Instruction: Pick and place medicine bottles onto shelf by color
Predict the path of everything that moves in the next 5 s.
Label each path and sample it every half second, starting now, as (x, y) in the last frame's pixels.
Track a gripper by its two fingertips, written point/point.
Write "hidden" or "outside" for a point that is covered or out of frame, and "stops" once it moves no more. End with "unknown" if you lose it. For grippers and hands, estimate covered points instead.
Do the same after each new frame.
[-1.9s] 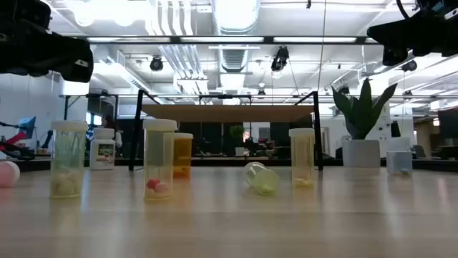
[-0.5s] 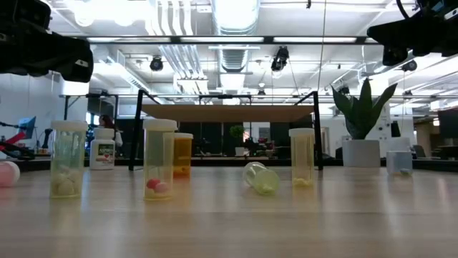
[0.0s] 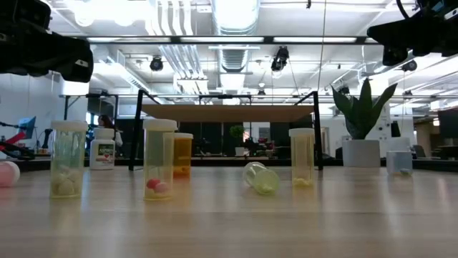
robot's left gripper: (84, 56)/(84, 56) (84, 56)/(84, 56) (84, 56)/(84, 56) (84, 56)/(84, 56) (84, 56)/(84, 56) (84, 56)/(84, 56) (84, 56)/(84, 56) (84, 56)/(84, 56) (84, 56)/(84, 56) (86, 14)/(86, 14) (114, 32)/(114, 32)

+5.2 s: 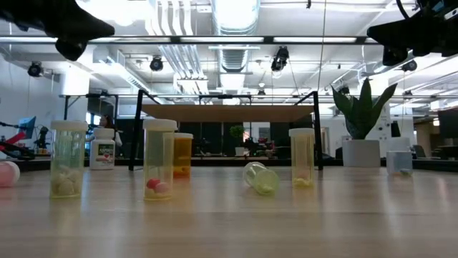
robot's left gripper: (115, 39)/(114, 39) (114, 60)/(113, 47) (119, 78)/(120, 70) (76, 110)/(77, 107) (56, 125)/(55, 121) (66, 135)/(64, 132) (71, 143)/(68, 143) (72, 140)/(49, 144) (66, 154)/(36, 160) (63, 166)/(33, 173) (64, 167)/(47, 171)

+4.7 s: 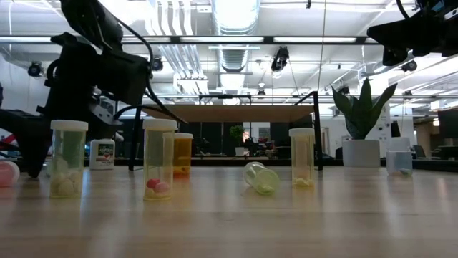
translucent pill bottle with white cap: (59, 167) (57, 168) (61, 161) (100, 123) (165, 69) (181, 68) (182, 82) (183, 96) hidden hidden hidden
robot's left gripper: (58, 168)/(34, 173) (63, 167)/(48, 171) (63, 166)/(54, 169) (114, 136)/(110, 135) (179, 52)/(182, 49) (179, 70)/(185, 69) (176, 90)/(182, 89) (180, 104)/(186, 103) (180, 104)/(186, 104) (174, 100)/(181, 100) (175, 99)/(182, 99)

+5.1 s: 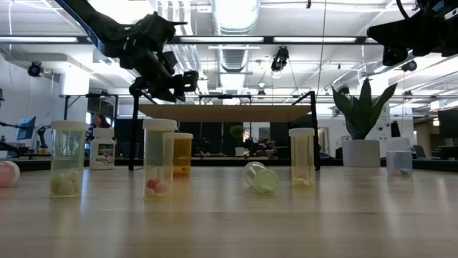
robot's left gripper: (175, 99)/(182, 99) (172, 97)/(184, 96) (165, 84)/(177, 83) (166, 58)/(177, 54) (164, 49)/(170, 41) (155, 45)/(159, 35) (153, 35)/(156, 24) (160, 46)/(163, 36) (160, 45)/(163, 33) (161, 43)/(163, 31) (159, 40)/(159, 27)

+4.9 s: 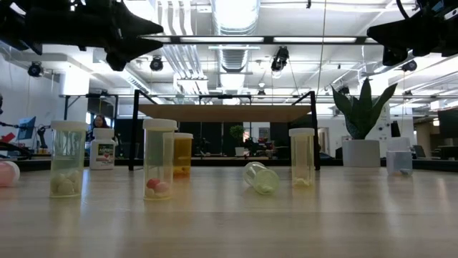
robot's left gripper: (160, 42)/(161, 29) (159, 41)/(158, 28) (145, 5)/outside (146, 7)/outside (146, 6)/outside (145, 3)/outside (152, 18)/(146, 1) (143, 4)/outside (132, 4)/outside (128, 9)/outside (126, 6)/outside
robot's right gripper: (363, 43)/(363, 43) (363, 43)/(363, 43) (363, 43)/(363, 43) (363, 43)/(363, 43) (363, 43)/(363, 43) (363, 43)/(363, 43) (362, 26)/(362, 26) (363, 8)/(363, 8) (356, 16)/(356, 16) stops

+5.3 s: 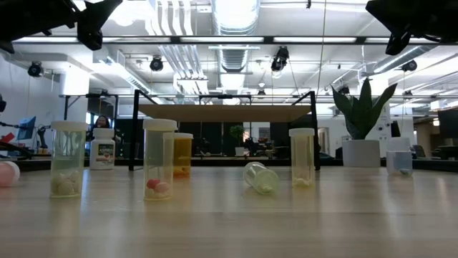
robot's left gripper: (126, 6)/outside (126, 6)/outside (126, 7)/outside (126, 6)/outside (127, 7)/outside (129, 14)/outside (129, 22)/(122, 6) (129, 27)/(122, 12) stops
robot's right gripper: (356, 17)/(356, 17) (356, 18)/(356, 18) (355, 22)/(355, 22) (355, 22)/(355, 22) (352, 26)/(351, 30) (337, 15)/(332, 26) (336, 21)/(331, 31) (332, 30)/(327, 39) (328, 27)/(323, 36) (327, 25)/(323, 34) (327, 23)/(323, 32)

